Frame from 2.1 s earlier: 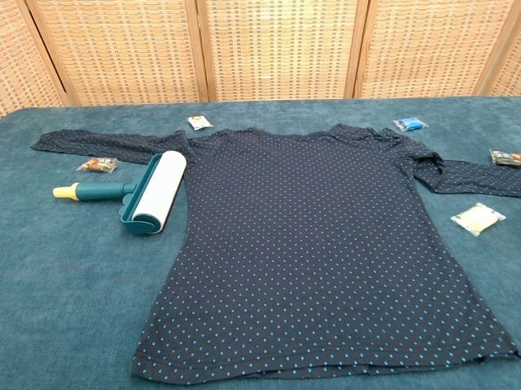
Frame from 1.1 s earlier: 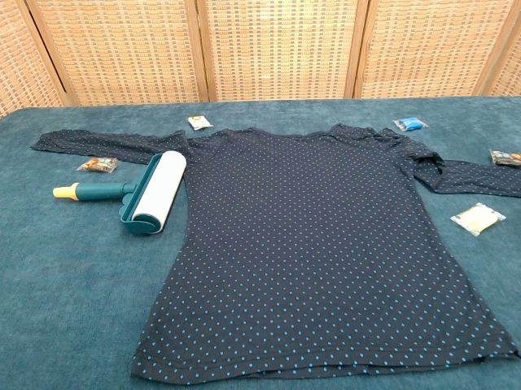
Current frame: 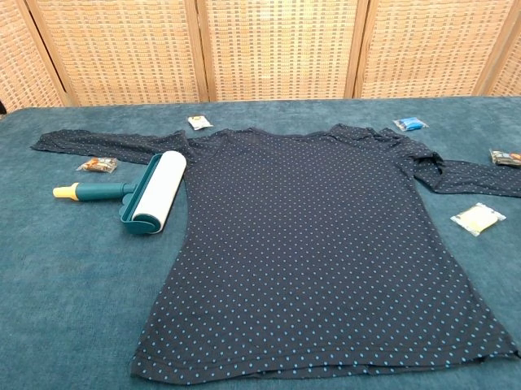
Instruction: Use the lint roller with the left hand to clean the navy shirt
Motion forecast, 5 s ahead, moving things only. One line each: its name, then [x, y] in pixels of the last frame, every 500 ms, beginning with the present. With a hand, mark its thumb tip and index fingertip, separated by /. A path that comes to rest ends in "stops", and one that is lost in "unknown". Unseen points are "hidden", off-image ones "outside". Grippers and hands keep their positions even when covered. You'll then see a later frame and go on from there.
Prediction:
teal lint roller: [138, 193] [138, 193] [138, 193] [138, 193] [140, 192] [142, 192] [132, 184] [133, 169] [161, 161] [192, 178] [229, 185]
left robot hand: [0, 145]/[5, 114] [17, 159]/[31, 131] [49, 179]/[61, 154] [75, 192]/[85, 170] [90, 198]/[97, 178] [98, 201]/[103, 183] [87, 191]/[93, 173] [83, 169]/[89, 153] [109, 154]/[116, 138] [145, 167]/[152, 150] [178, 179]/[188, 161]

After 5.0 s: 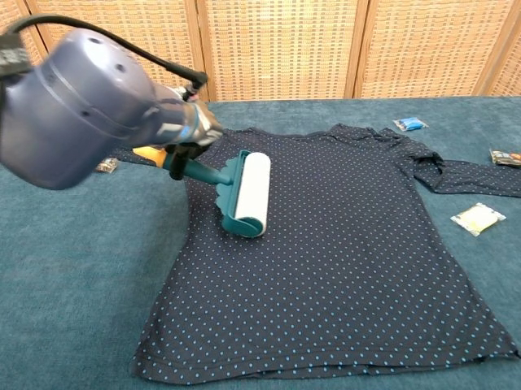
teal lint roller: [229, 185] [279, 192] [243, 191] [186, 188] [195, 188] [250, 193] [271, 198] [221, 190] [166, 165] [130, 172] [109, 188]
left robot hand: [178, 179]/[188, 161] [225, 189]/[237, 170] [189, 188]/[200, 169] [134, 185]/[147, 167] [143, 188]/[156, 169] [196, 194]/[208, 174] [216, 196]/[228, 176] [168, 188]/[179, 169] [113, 168]/[121, 149] [74, 169]/[90, 150] [43, 174]/[62, 126]

